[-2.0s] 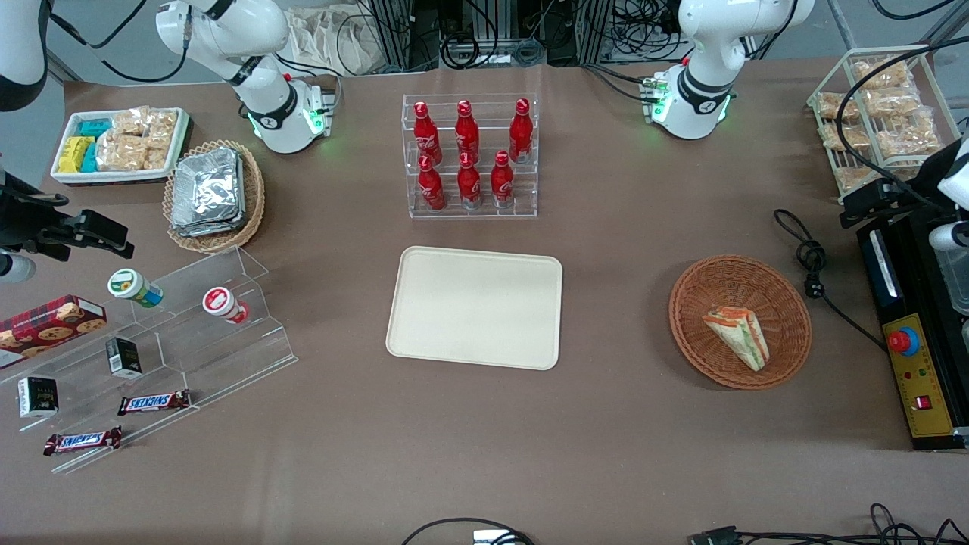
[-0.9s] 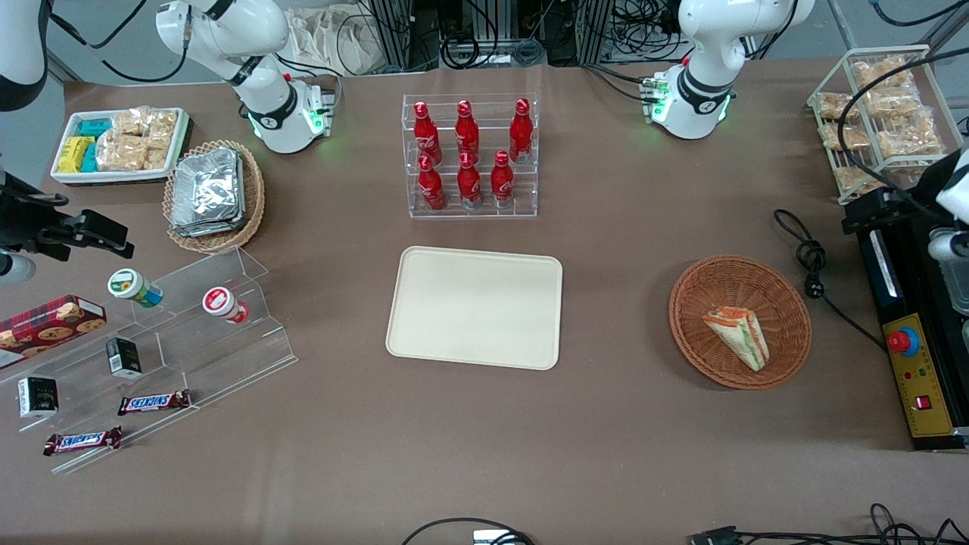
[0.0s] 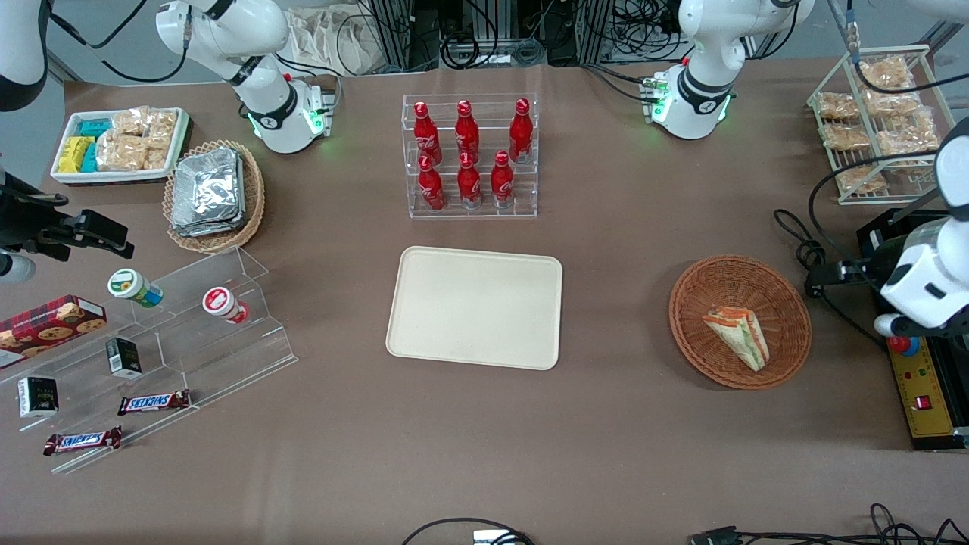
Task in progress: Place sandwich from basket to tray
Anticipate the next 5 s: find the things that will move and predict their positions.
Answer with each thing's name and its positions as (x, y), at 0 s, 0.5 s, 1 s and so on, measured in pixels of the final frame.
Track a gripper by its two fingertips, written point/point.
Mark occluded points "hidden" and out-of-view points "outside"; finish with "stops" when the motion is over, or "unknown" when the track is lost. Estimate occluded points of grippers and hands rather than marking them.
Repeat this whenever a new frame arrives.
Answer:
wrapped triangular sandwich: (737, 335) (737, 335) (737, 335) (737, 335) (737, 335) (737, 335) (737, 335) (742, 335) (748, 335) (689, 334) (613, 338)
gripper: (813, 279)/(867, 276) (778, 309)/(821, 291) (760, 335)/(797, 312) (745, 348)/(779, 324) (735, 352)/(768, 327) (723, 346)/(756, 323) (721, 338)/(753, 315) (727, 331)/(745, 319) (738, 325)/(750, 317) (679, 314)/(695, 310) (602, 309)/(621, 310)

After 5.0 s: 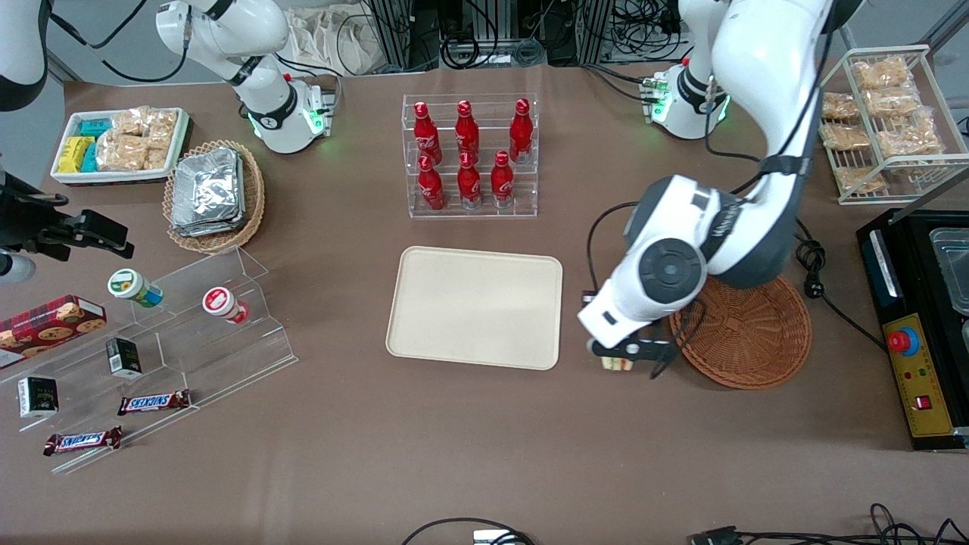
wrapped triangular sandwich: (616, 338) (555, 342) (547, 339) (539, 335) stops
gripper: (606, 309)/(625, 310) (544, 316)/(562, 319) (526, 313)/(544, 316) (530, 308)/(554, 310) (531, 306)/(559, 308) (547, 304)/(595, 304) (656, 316)/(711, 308) (810, 303)/(873, 296) (842, 271)/(909, 264) (832, 259)/(897, 252) (820, 240)/(881, 234)

